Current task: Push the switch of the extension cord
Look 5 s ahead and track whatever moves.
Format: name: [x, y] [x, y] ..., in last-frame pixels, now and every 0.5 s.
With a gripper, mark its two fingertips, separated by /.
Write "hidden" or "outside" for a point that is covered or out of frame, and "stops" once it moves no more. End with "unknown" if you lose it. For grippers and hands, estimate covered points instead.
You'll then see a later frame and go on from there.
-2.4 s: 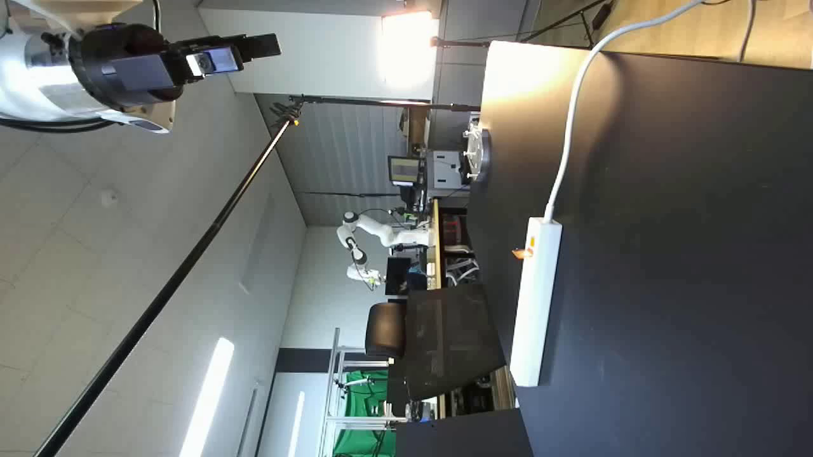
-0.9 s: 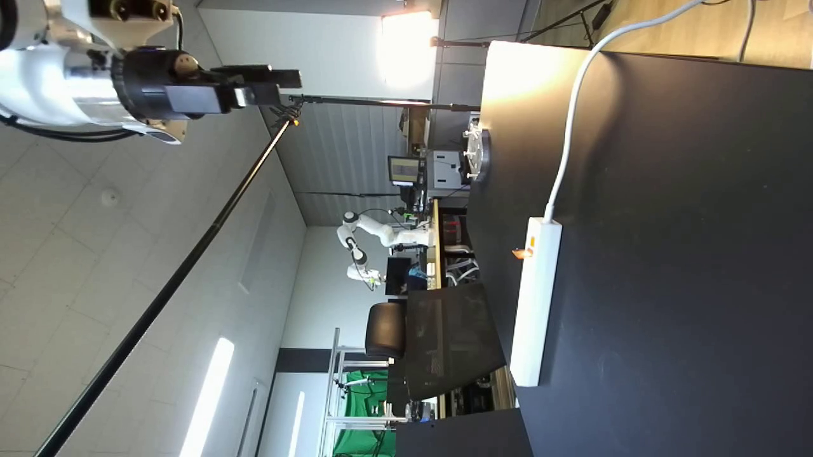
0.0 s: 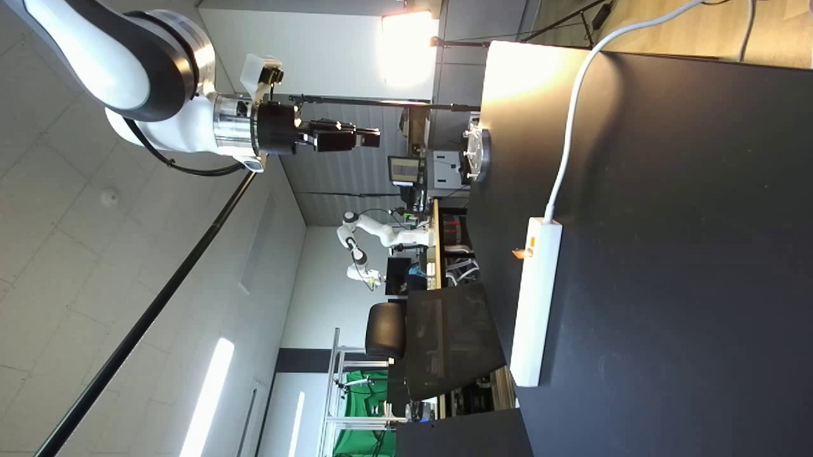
black robot gripper: [379, 140]/[379, 133] [377, 140]/[377, 134] [376, 145]/[377, 138] [386, 176]/[387, 171] [397, 208]/[397, 204] [405, 234]/[405, 230] [405, 234]/[405, 230] [424, 228]/[424, 224] [447, 226]/[447, 222] [475, 234]/[475, 230] [503, 242]/[502, 238]

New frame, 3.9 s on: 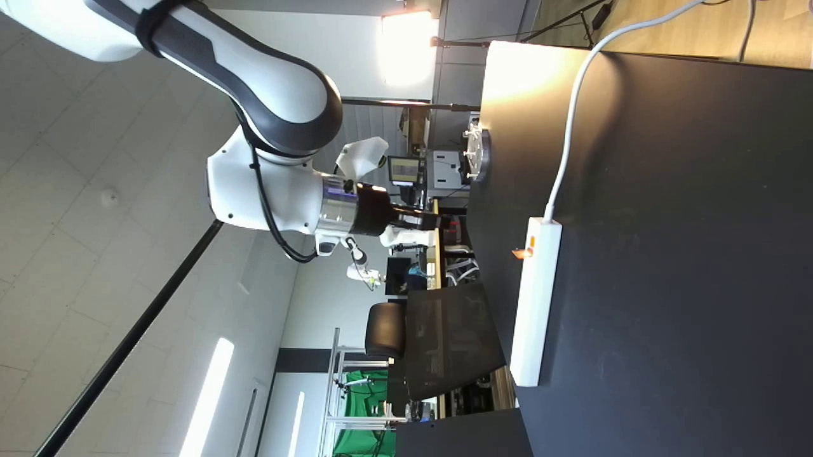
black robot gripper: [440, 223]/[440, 220] [468, 232]/[467, 228] [496, 240]/[495, 236] [522, 248]/[521, 244] [527, 249]/[526, 245] stops

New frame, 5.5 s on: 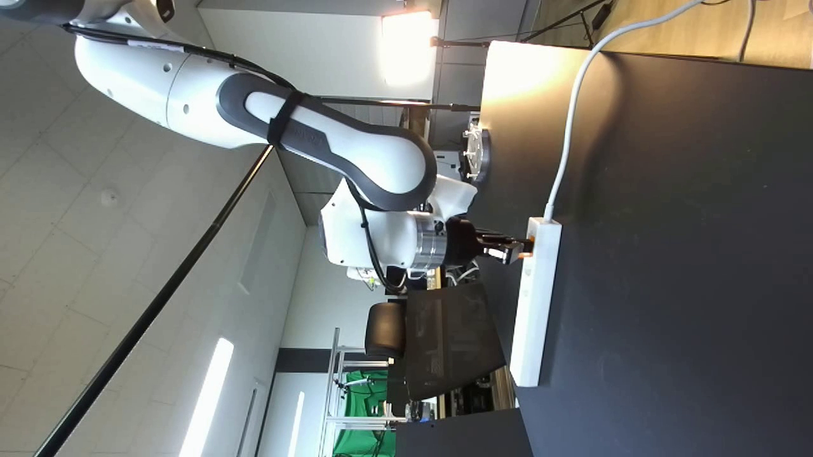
black robot gripper: [533, 248]/[532, 244] [533, 248]/[532, 244] [533, 247]/[532, 243] [532, 246]/[531, 242] [532, 245]/[531, 241] [532, 244]/[530, 240] [532, 241]/[530, 237] [531, 240]/[529, 236] [523, 238]/[522, 234] [505, 238]/[504, 235] [492, 240]/[490, 236]

